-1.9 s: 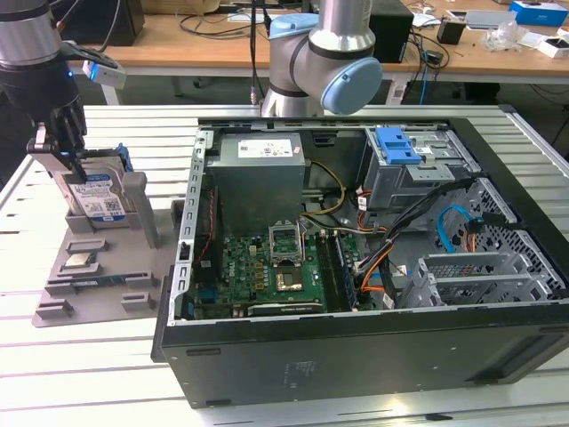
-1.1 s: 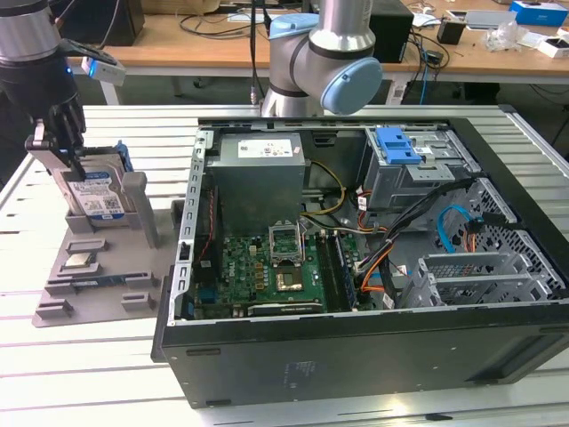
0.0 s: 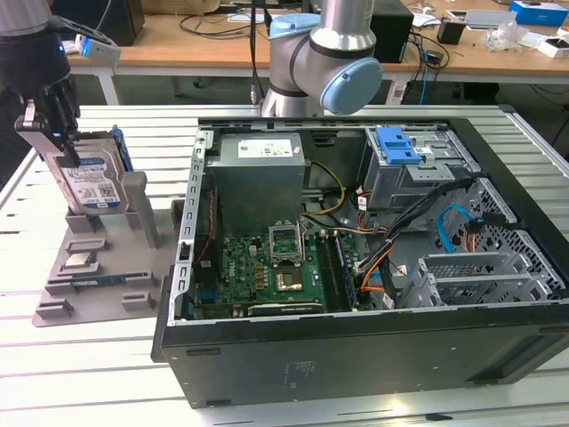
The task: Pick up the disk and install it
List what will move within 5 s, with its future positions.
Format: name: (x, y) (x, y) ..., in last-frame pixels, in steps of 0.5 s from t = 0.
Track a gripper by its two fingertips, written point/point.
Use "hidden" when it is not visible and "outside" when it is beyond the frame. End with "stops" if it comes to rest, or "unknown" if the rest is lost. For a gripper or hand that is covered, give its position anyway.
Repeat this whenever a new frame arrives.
hard disk in blue caddy: (92, 173) (91, 169) (89, 166) (87, 162) (87, 159) (86, 156) (84, 152) (80, 145) (77, 138) (75, 133) (72, 127)
gripper: (77, 154)/(72, 166) (75, 149)/(70, 161) (73, 145)/(68, 158) (72, 142)/(67, 154) (71, 140)/(65, 152) (69, 136)/(64, 149) (67, 131)/(61, 143) (64, 124)/(58, 136) (59, 113)/(53, 125) (56, 108)/(50, 120) (54, 103)/(47, 114)

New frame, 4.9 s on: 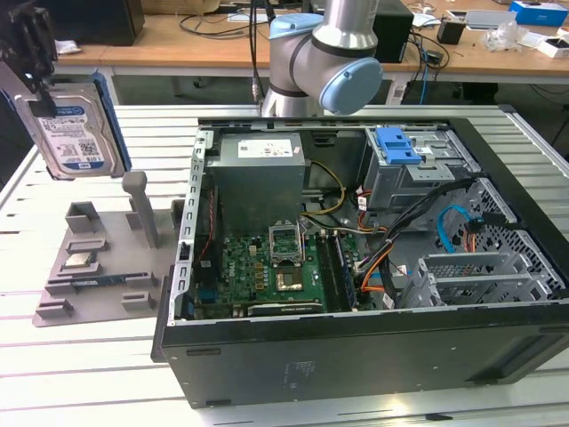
hard disk in blue caddy: (73, 129) (70, 121) (67, 113) (64, 105) (59, 93) (53, 79) (47, 62) (45, 55) (46, 54) (53, 54) (67, 54)
gripper: (54, 104)/(48, 116) (51, 95)/(44, 107) (48, 89)/(40, 100) (43, 79)/(36, 90) (38, 68)/(30, 79) (30, 50)/(22, 61) (23, 35)/(14, 46) (19, 25)/(9, 35) (19, 25)/(10, 35) (29, 25)/(20, 35) (44, 25)/(36, 35)

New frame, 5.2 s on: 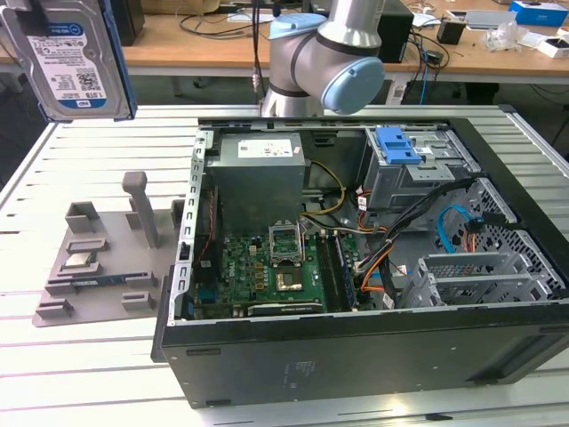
hard disk in blue caddy: (72, 54) (85, 54) (99, 54) (115, 54) (133, 54) (158, 55) (176, 55) (191, 55) (206, 55) (224, 55) (248, 56)
gripper: (51, 25)/(43, 35) (65, 25)/(57, 35) (79, 25)/(73, 35) (100, 26)/(95, 36) (115, 26)/(111, 36) (138, 26)/(134, 36) (160, 27)/(158, 36) (178, 27)/(176, 37) (194, 27)/(193, 37) (213, 28)/(214, 37) (239, 28)/(240, 37)

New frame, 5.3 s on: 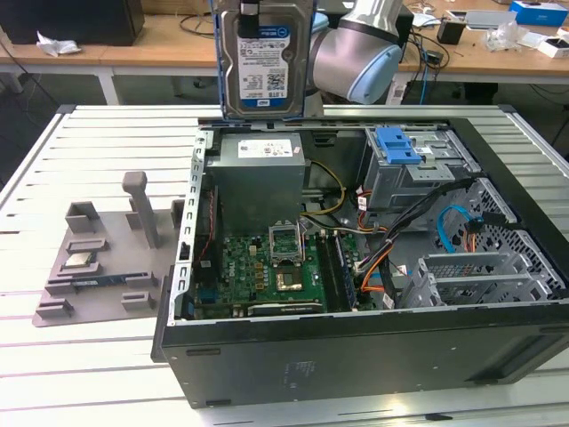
hard disk in blue caddy: (264, 56) (279, 56) (294, 56) (310, 56) (325, 56) (341, 56) (361, 56) (380, 56) (394, 57) (406, 57) (417, 57)
gripper: (250, 28)/(252, 38) (265, 28)/(267, 38) (282, 29)/(285, 38) (298, 29)/(302, 38) (314, 29)/(318, 39) (333, 30)/(339, 39) (353, 30)/(359, 39) (372, 31)/(379, 40) (390, 31)/(398, 40) (409, 31)/(418, 41) (424, 32)/(434, 41)

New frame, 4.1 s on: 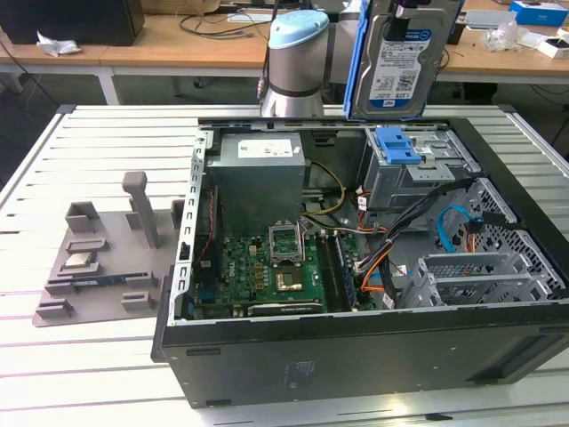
hard disk in blue caddy: (397, 57) (409, 57) (420, 57) (431, 58) (439, 60) (444, 65) (449, 70) (454, 75) (459, 81) (464, 87) (469, 93)
gripper: (393, 31)/(401, 40) (412, 32)/(421, 41) (427, 32)/(436, 41) (429, 32)/(439, 41) (431, 34)/(441, 43) (437, 40)/(448, 50) (441, 45)/(452, 55) (446, 50)/(457, 61) (450, 55)/(462, 67) (456, 61)/(468, 73) (460, 67)/(473, 79)

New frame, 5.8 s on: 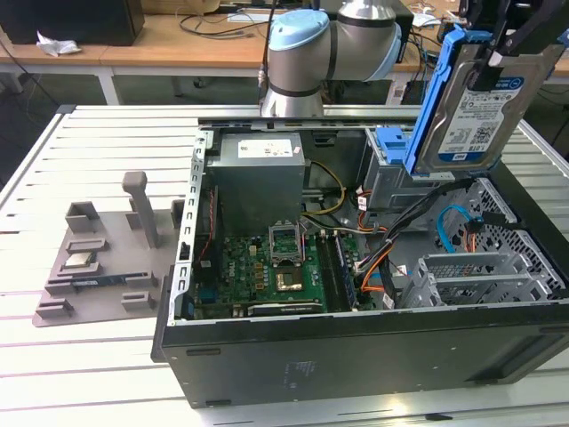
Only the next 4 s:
hard disk in blue caddy: (477, 102) (482, 108) (487, 113) (491, 119) (496, 125) (502, 133) (508, 140) (514, 148) (519, 155)
gripper: (470, 77)/(483, 90) (475, 83)/(489, 97) (480, 88)/(495, 103) (484, 93)/(500, 109) (489, 99)/(505, 115) (496, 107)/(513, 125) (501, 113)/(519, 131) (507, 120)/(525, 138) (513, 128)/(533, 147)

